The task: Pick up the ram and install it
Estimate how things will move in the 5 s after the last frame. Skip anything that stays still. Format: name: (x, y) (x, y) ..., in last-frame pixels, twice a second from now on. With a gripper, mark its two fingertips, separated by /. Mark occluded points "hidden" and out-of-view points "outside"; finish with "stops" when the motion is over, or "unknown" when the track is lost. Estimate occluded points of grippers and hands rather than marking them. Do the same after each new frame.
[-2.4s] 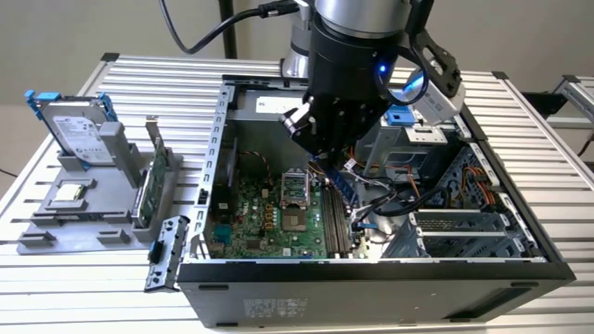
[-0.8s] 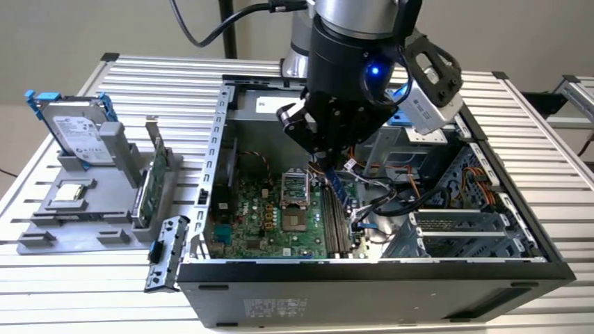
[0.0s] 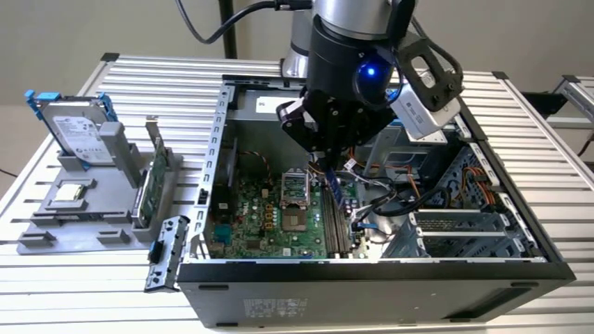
blue RAM stick: (327, 166) (327, 167) (327, 167) (328, 167) (328, 167) (328, 167) (329, 168) (330, 169) (332, 170) (333, 172) (335, 177)
gripper: (322, 164)/(330, 162) (323, 165)/(331, 163) (323, 165)/(331, 164) (323, 165)/(331, 164) (324, 165)/(332, 165) (324, 166)/(333, 166) (326, 167)/(334, 167) (327, 168)/(336, 168) (329, 169)/(337, 169) (330, 171)/(339, 171) (332, 175)/(341, 175)

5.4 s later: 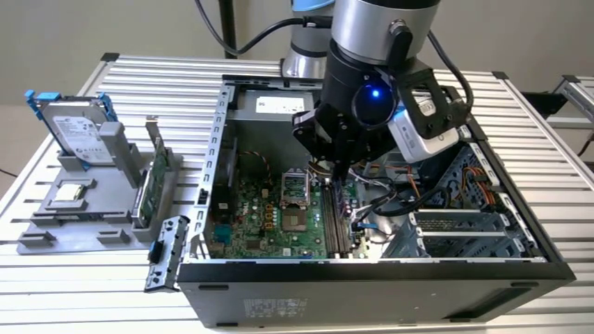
blue RAM stick: (337, 180) (338, 182) (340, 185) (342, 187) (343, 189) (344, 192) (345, 194) (346, 196) (347, 199) (348, 201) (349, 203)
gripper: (334, 178)/(343, 178) (336, 180)/(344, 180) (337, 182)/(346, 182) (339, 185)/(347, 185) (340, 187)/(348, 187) (341, 189)/(350, 189) (343, 191)/(351, 191) (344, 193)/(352, 193) (345, 196)/(354, 196) stops

